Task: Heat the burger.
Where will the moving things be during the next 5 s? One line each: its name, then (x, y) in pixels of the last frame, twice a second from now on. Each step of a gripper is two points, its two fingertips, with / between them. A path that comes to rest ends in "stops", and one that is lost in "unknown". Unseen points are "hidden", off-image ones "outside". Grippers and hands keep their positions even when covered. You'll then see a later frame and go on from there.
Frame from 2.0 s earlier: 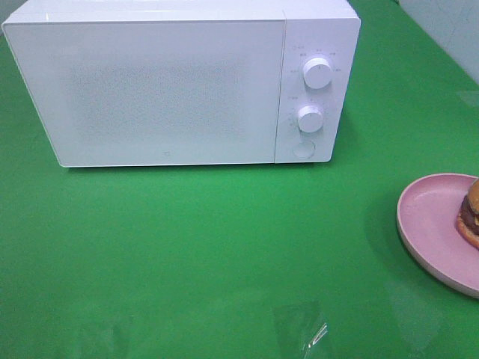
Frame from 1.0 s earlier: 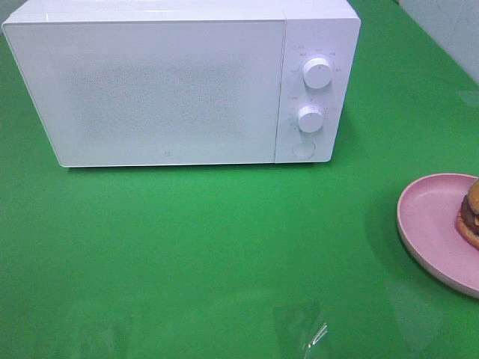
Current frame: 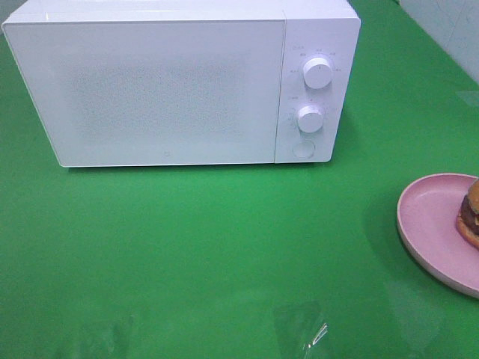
black robot gripper: outside outside outside (452, 72)/(478, 72) (388, 91)/(413, 92) (327, 132)/(347, 136) (304, 148)/(317, 149) (306, 151)/(315, 148) (311, 157)/(317, 153) stops

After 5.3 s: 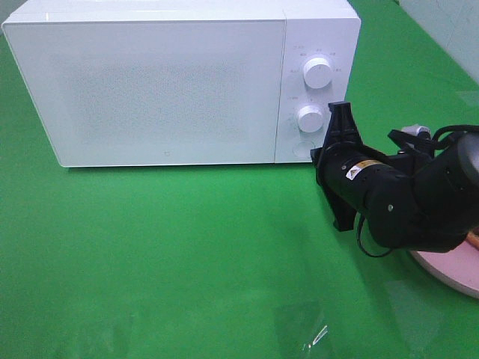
white microwave door: (156, 93) (156, 93) (156, 93) (156, 93) (156, 93) (153, 99) (135, 128) (110, 149) (103, 153) stops
black robot gripper: (313, 155)/(315, 150) (307, 154)/(309, 150) (301, 153)/(303, 149) (303, 152)/(306, 147) (301, 151)/(303, 147) (298, 151)/(301, 147) (298, 151)/(301, 147) (301, 161)/(304, 156) (306, 178)/(309, 173) (320, 191)/(327, 186) (352, 215)/(365, 209)

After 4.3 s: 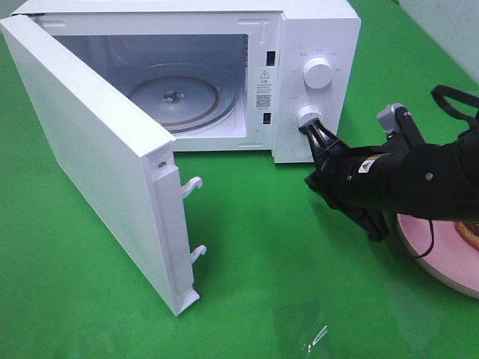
black robot gripper: (308, 182)/(312, 177) (340, 206)/(350, 200) (372, 230)/(388, 223) (409, 241)/(430, 232) (423, 234)/(461, 216) (395, 233)/(460, 204) (391, 253)/(448, 227) (382, 259)/(433, 236) (396, 258)/(431, 240) (409, 258)/(430, 244) (426, 261)/(439, 249)

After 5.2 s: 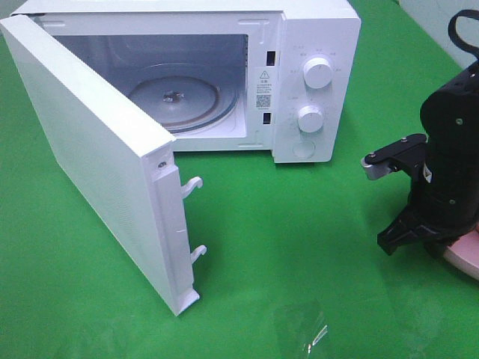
pink plate: (478, 226) (478, 226) (478, 226) (472, 224) (465, 229) (468, 226) (474, 214) (440, 203) (392, 189) (355, 184) (327, 186)
burger: hidden hidden (478, 203) (475, 200) (470, 201) (473, 199) (478, 188) (445, 170) (390, 149) (348, 139) (311, 143)
black robot gripper: (435, 257)/(448, 245) (430, 260)/(443, 247) (426, 264)/(439, 250) (419, 267)/(431, 252) (428, 280)/(435, 265) (448, 286)/(452, 271) (466, 280)/(468, 265) (445, 269)/(447, 254) (411, 253)/(413, 238) (386, 242)/(388, 227) (369, 236)/(372, 222)

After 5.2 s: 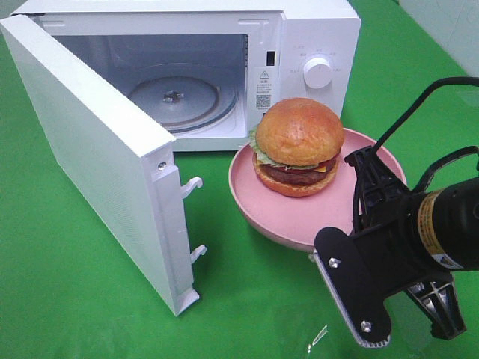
pink plate: (317, 188) (288, 183) (276, 174) (263, 164) (251, 154) (223, 146) (202, 140) (194, 140) (182, 137) (177, 127) (175, 117)
burger: (297, 147) (266, 144) (253, 135) (241, 125) (228, 116) (200, 113) (182, 109) (178, 109) (165, 107) (162, 98) (162, 88)
black robot gripper: (364, 236)/(368, 221) (344, 226)/(350, 212) (332, 222)/(333, 209) (320, 217)/(317, 205) (308, 213)/(301, 201) (278, 198)/(275, 187) (253, 184)/(254, 172) (244, 176)/(245, 164) (228, 168)/(230, 156) (219, 153)/(221, 142) (212, 140)/(214, 130)

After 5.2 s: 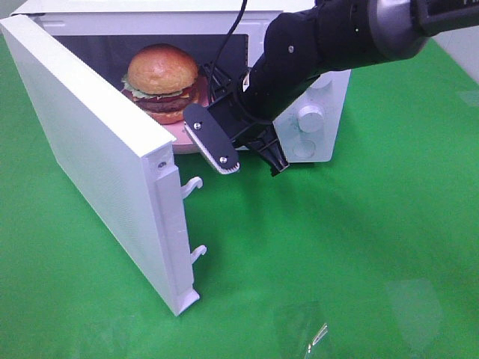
pink plate: (174, 114) (177, 106) (178, 102) (178, 99) (177, 99) stops
burger: (161, 85) (167, 77) (170, 73) (172, 70) (171, 70) stops
black robot gripper: (209, 137)/(210, 126) (208, 130)/(208, 119) (205, 128)/(205, 116) (202, 127)/(202, 115) (200, 126)/(200, 114) (194, 126)/(193, 113) (188, 126)/(190, 109) (187, 126)/(189, 103) (192, 133)/(192, 102) (210, 145)/(206, 110) (225, 153)/(219, 118)

